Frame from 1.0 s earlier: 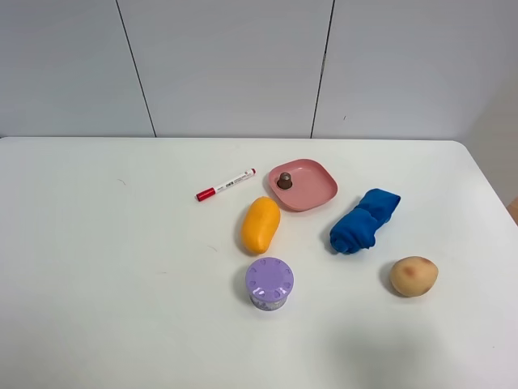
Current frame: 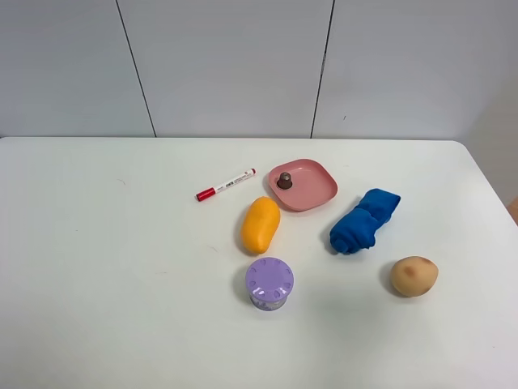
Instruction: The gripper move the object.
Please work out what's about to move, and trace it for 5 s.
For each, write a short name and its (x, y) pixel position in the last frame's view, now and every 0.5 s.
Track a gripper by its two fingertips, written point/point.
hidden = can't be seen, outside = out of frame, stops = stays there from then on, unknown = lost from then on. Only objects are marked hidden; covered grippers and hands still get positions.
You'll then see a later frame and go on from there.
rolled blue cloth: (364, 221) (364, 221) (364, 221) (364, 221) (364, 221) (364, 221) (364, 221) (363, 214) (359, 153) (226, 132) (175, 183)
black robot gripper: outside (457, 139)/(516, 183) (395, 129)/(448, 169) (374, 160)/(421, 202) (359, 182)/(403, 221) (347, 192)/(389, 228) (339, 202)/(374, 230) (348, 199)/(359, 201) (334, 134)/(345, 132) (198, 116)/(209, 113) (149, 177)/(160, 174)

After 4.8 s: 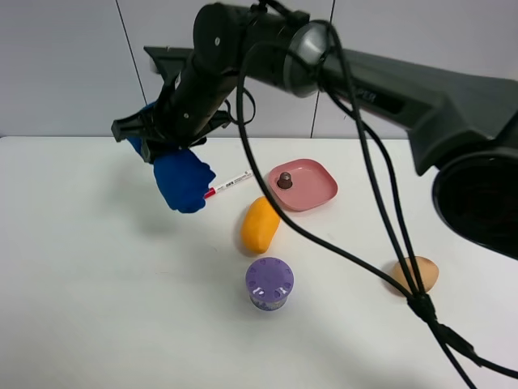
rolled blue cloth: (173, 165) (180, 220) (189, 241) (191, 248) stops
black robot gripper: (146, 160)/(158, 157) (154, 213)/(166, 209) (166, 237)/(177, 232) (165, 249)/(187, 238) (145, 217)/(196, 195) outside outside outside outside outside outside

